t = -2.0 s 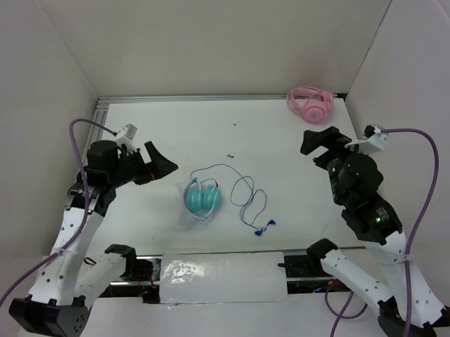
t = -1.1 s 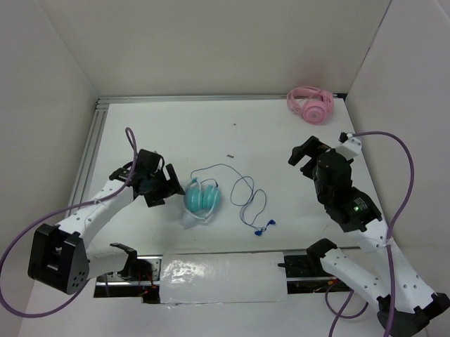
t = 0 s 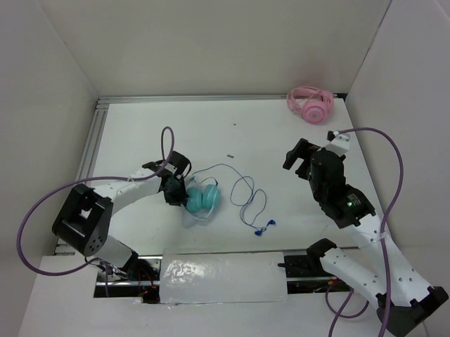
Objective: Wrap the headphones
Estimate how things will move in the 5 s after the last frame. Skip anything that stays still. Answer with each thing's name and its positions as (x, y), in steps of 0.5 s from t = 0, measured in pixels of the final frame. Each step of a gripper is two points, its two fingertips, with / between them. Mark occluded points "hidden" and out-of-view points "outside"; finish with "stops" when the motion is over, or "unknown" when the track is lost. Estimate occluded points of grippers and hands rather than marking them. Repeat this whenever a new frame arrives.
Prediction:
teal headphones: (201, 200) (210, 150) (214, 129) (214, 130) (209, 116) (197, 111) (195, 124) (193, 156) (195, 159) (200, 174) (204, 178)
blue audio cable: (239, 194) (245, 190) (243, 187) (241, 186) (237, 181) (221, 180) (215, 183) (224, 190) (230, 185) (241, 184) (246, 184)
robot's left gripper: (182, 204)/(184, 204) (192, 154)/(194, 154) (201, 125)/(203, 126) (200, 129)/(202, 129) (193, 120)/(195, 119) (185, 124)/(187, 122) (178, 140)/(180, 137) (177, 169)/(179, 167) (182, 169)/(184, 168) (187, 178)/(189, 177) (196, 181)/(198, 181)
robot's right gripper: (289, 153)/(313, 162) (266, 169)/(289, 167) (244, 172)/(263, 157) (218, 177)/(232, 158) (210, 154)/(210, 154) (193, 185)/(193, 185) (192, 204)/(192, 204) (233, 175)/(233, 175) (235, 162)/(235, 162) (253, 140)/(254, 139) (259, 131)/(259, 131)

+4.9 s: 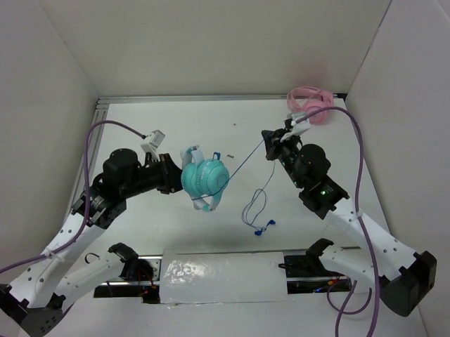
teal headphones: (203, 178) (205, 179) (206, 187) (204, 185) (204, 183) (203, 184) (201, 181) (205, 162) (207, 135) (209, 100) (189, 103)
blue audio cable: (245, 184) (248, 183) (248, 176) (245, 179) (244, 180) (251, 173) (250, 180) (245, 181) (225, 180) (213, 165) (209, 170)
robot's left gripper: (195, 179)/(197, 179) (194, 183)/(196, 183) (192, 193)/(194, 192) (191, 187)/(193, 187) (191, 183)/(193, 183) (190, 187)/(192, 186) (186, 186)/(188, 185) (189, 162)/(191, 161) (199, 140)/(201, 139) (200, 109)/(202, 107) (187, 119)/(188, 117)
robot's right gripper: (263, 130)/(263, 130) (273, 126)/(273, 126) (251, 110)/(251, 110) (259, 129)/(259, 129) (259, 137)/(259, 137) (279, 107)/(279, 107) (271, 135)/(271, 135) (239, 154)/(239, 154) (184, 166)/(185, 166) (178, 213)/(178, 213) (189, 218)/(189, 218)

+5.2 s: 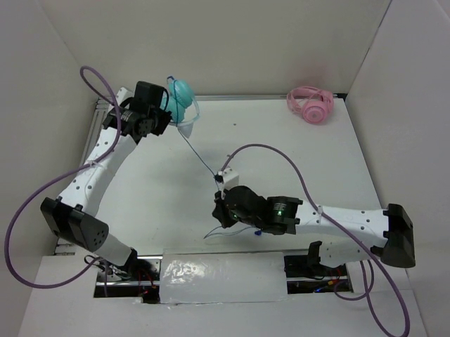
teal headphones: (179, 105) (161, 101) (152, 92) (173, 114) (187, 141) (192, 138) (197, 136) (206, 162) (204, 187) (202, 193) (203, 196)
blue audio cable: (207, 172) (204, 179) (192, 170) (191, 172) (204, 168) (208, 170) (206, 174) (211, 176) (225, 167) (232, 171) (229, 184)
robot's left gripper: (167, 122)/(168, 120) (154, 122)/(155, 120) (146, 114)/(147, 111) (162, 126)/(162, 123) (174, 166)/(176, 164) (179, 150)/(180, 148) (188, 155)/(189, 153) (194, 178)/(196, 177) (193, 194)/(195, 193) (190, 196)/(192, 196) (193, 197)/(194, 197)
robot's right gripper: (213, 214)/(213, 214) (235, 231)/(235, 231) (226, 238)/(226, 238) (204, 228)/(204, 228) (230, 164)/(230, 164) (221, 188)/(221, 188) (193, 203)/(193, 203) (205, 167)/(205, 167) (246, 120)/(246, 120) (261, 129)/(261, 129) (251, 156)/(251, 156)

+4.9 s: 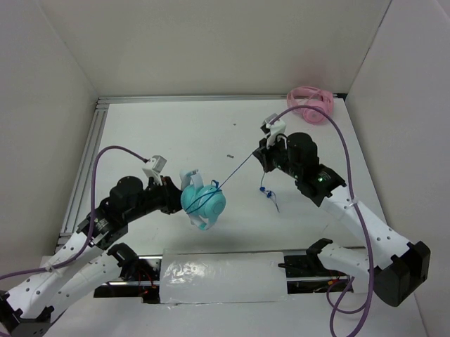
teal headphones: (202, 199) (207, 184) (197, 154) (188, 125) (190, 116) (179, 128) (186, 130) (186, 130) (195, 168) (202, 181) (204, 185)
blue audio cable: (231, 184) (224, 185) (209, 161) (194, 145) (190, 144) (194, 160) (190, 158) (189, 156) (203, 172) (210, 176) (217, 177)
robot's left gripper: (192, 197)/(194, 197) (199, 180)/(201, 180) (196, 148)/(197, 148) (184, 125)/(186, 124) (180, 128)/(181, 126) (166, 147)/(167, 145) (177, 148)/(178, 146) (177, 148)/(178, 146) (182, 180)/(184, 179) (189, 184)/(191, 184) (190, 185)/(192, 185)
robot's right gripper: (254, 152)/(254, 152) (219, 167)/(219, 167) (192, 177)/(193, 175) (190, 217)/(190, 217) (189, 235)/(189, 235) (214, 223)/(214, 223) (209, 229)/(209, 229) (197, 234)/(197, 234) (219, 173)/(219, 173) (231, 149)/(231, 149) (250, 147)/(250, 147)

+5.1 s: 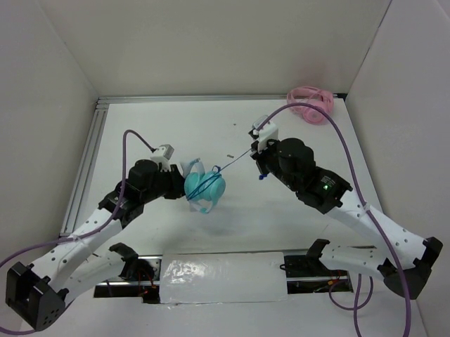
teal headphones: (203, 185) (203, 185) (203, 189) (201, 180) (200, 176) (200, 172) (199, 168) (198, 167) (198, 166) (197, 162) (196, 151)
blue audio cable: (218, 177) (213, 181) (208, 185) (205, 178) (205, 175) (201, 167) (199, 163) (198, 161) (198, 161) (196, 157) (194, 151)
robot's left gripper: (191, 185)/(193, 186) (193, 183)/(195, 184) (197, 185)/(198, 185) (198, 174)/(199, 175) (196, 171)/(197, 172) (195, 168)/(196, 168) (193, 166)/(194, 166) (192, 165)/(193, 165) (193, 165)/(194, 165) (192, 164)/(194, 164) (186, 154)/(188, 153)
robot's right gripper: (252, 149)/(252, 149) (241, 170)/(241, 170) (226, 172)/(227, 170) (209, 173)/(212, 168) (210, 181)/(227, 163) (230, 174)/(251, 164) (224, 195)/(242, 177) (222, 194)/(239, 176) (203, 193)/(216, 174) (198, 184)/(201, 179) (198, 190)/(198, 190)

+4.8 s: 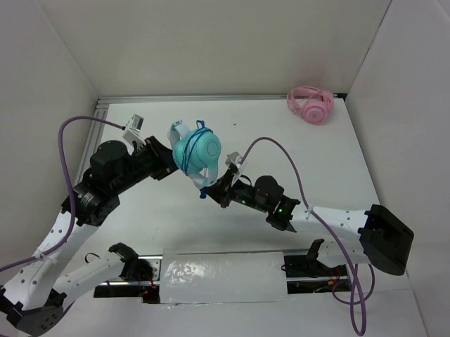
teal headphones: (195, 152) (196, 151) (199, 162) (207, 173) (213, 180) (211, 194) (213, 194) (199, 180) (174, 168) (164, 165) (166, 164)
blue audio cable: (193, 150) (194, 154) (197, 165) (204, 174) (209, 180) (209, 195) (211, 194) (198, 179) (173, 166) (162, 162) (165, 163)
robot's left gripper: (189, 158)/(190, 157) (186, 157)/(188, 155) (183, 174)/(185, 172) (193, 189)/(195, 187) (198, 190)/(200, 189) (194, 202)/(196, 201) (196, 199)/(198, 199) (185, 185)/(188, 184) (158, 173)/(160, 172) (143, 176)/(150, 172) (132, 173)/(150, 159)
robot's right gripper: (199, 188)/(199, 188) (194, 195)/(194, 195) (195, 192)/(195, 192) (209, 185)/(209, 185) (221, 188)/(222, 187) (225, 184)/(234, 175) (227, 181)/(249, 166) (241, 171)/(266, 162) (245, 168)/(270, 160) (245, 167)/(270, 160) (247, 165)/(272, 160)

